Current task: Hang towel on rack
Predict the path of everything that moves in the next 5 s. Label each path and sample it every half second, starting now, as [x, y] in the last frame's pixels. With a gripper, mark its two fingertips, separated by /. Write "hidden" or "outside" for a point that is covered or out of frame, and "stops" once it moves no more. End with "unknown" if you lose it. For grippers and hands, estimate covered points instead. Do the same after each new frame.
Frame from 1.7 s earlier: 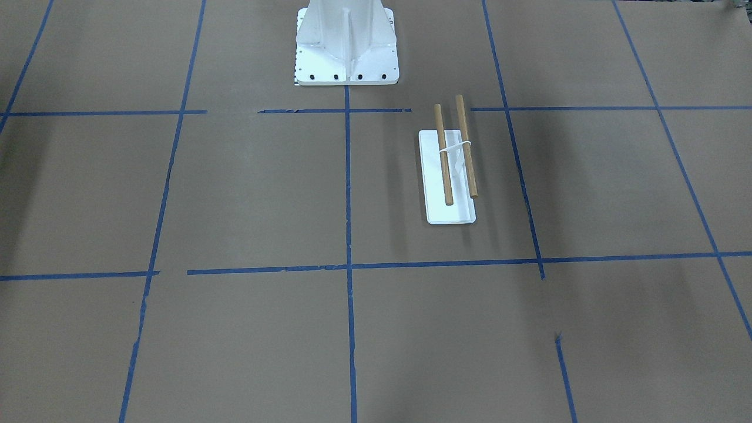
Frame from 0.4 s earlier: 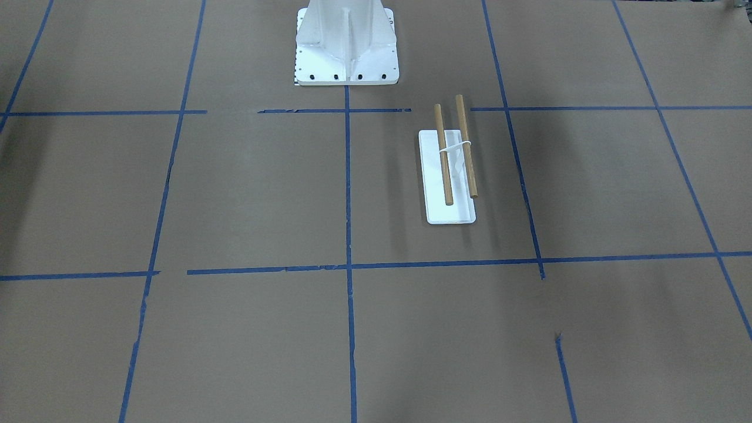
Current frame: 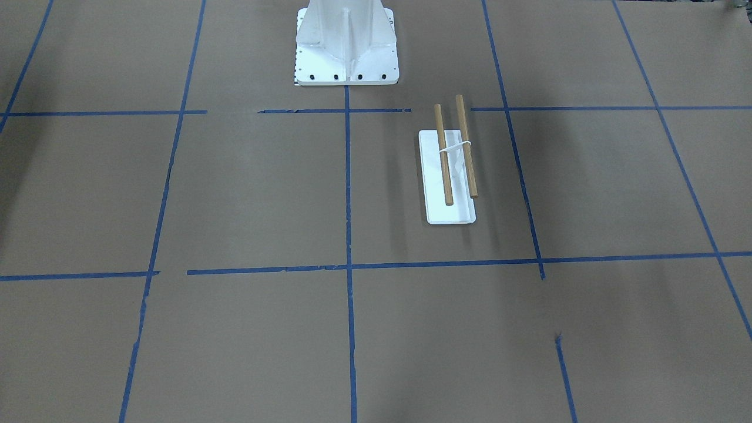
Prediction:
purple towel: hidden hidden hidden hidden hidden hidden hidden [271, 167] [309, 156] [330, 153] [352, 150]
robot's left gripper: outside outside outside outside outside outside [725, 162]/[686, 145] [593, 166]/[566, 160] [464, 143]/[435, 148] [410, 133]/[381, 142] [385, 123]/[359, 131]
robot's right gripper: outside outside outside outside outside outside [90, 152]/[90, 152] [250, 117]/[249, 118] [326, 96]/[325, 96] [349, 93]/[348, 93] [354, 93]/[353, 93]

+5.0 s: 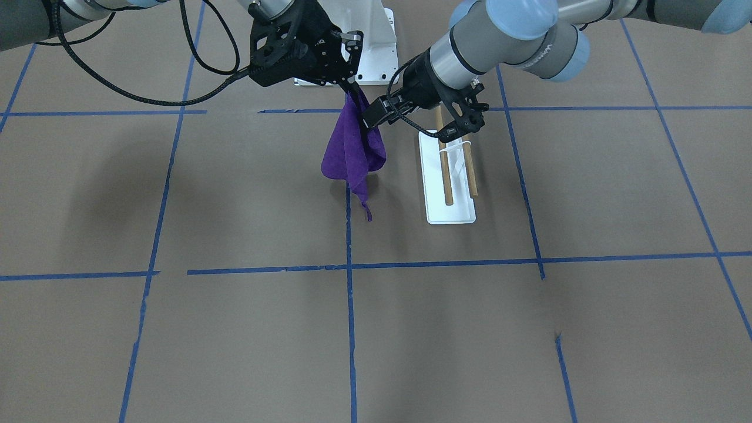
purple towel: [354, 149] [355, 148] [356, 147] [380, 150] [406, 152] [430, 155] [454, 157] stops
robot's left gripper: [383, 123]/[358, 131] [371, 124]/[353, 129] [361, 124]/[360, 124] [388, 117]/[387, 117] [463, 122]/[462, 122] [533, 145]/[532, 145] [536, 151]/[533, 151] [543, 153]/[525, 154] [608, 171]/[573, 166] outside/[704, 175] outside
robot's right gripper: [354, 93]/[353, 93] [354, 91]/[353, 91] [352, 91]/[351, 92] [318, 83]/[291, 93] [288, 95]/[246, 106] [280, 103]/[238, 112] [280, 103]/[238, 112] [266, 108]/[224, 116] [138, 149]/[94, 149] outside outside

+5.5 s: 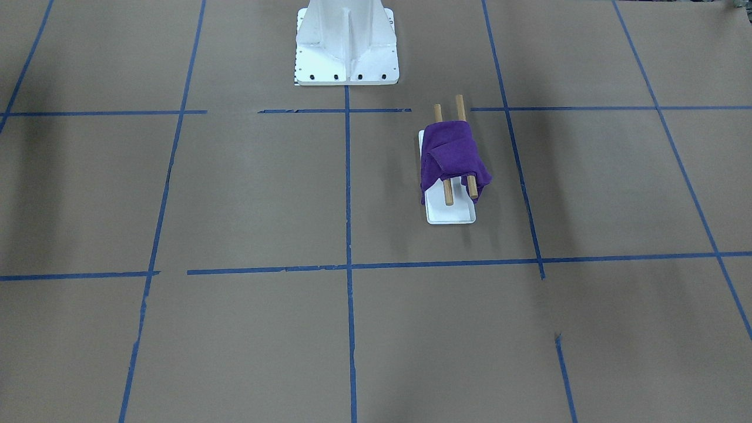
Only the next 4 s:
robot's left gripper: outside outside outside outside outside outside outside outside outside/[751, 149]

